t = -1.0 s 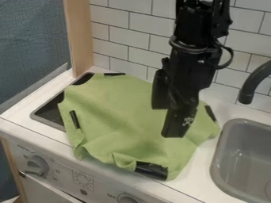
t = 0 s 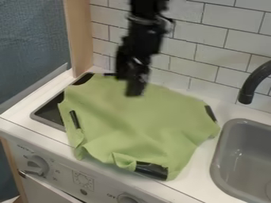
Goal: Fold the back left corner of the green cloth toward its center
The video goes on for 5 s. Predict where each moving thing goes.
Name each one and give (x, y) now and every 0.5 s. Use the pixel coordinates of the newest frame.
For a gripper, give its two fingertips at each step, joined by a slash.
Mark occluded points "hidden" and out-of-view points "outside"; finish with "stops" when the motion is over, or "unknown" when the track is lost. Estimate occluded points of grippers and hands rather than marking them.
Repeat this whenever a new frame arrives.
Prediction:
green cloth: (135, 122) (135, 122) (135, 122) (135, 122) (135, 122) (135, 122) (134, 121) (133, 118) (132, 115) (134, 121) (136, 129)
black robot gripper: (134, 95)/(122, 79) (115, 78)/(104, 62) (114, 70)/(104, 56) (110, 77)/(102, 64) (108, 84)/(100, 72) (106, 83)/(103, 78) (105, 82)/(103, 78) (103, 74)/(101, 71) (101, 67)/(99, 63) (117, 80)/(115, 76) (135, 106)/(133, 101)

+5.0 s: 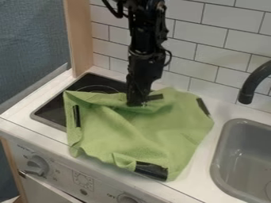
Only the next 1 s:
black robot gripper: (135, 106)/(133, 101) (136, 111)/(131, 103) (137, 101)/(127, 83)

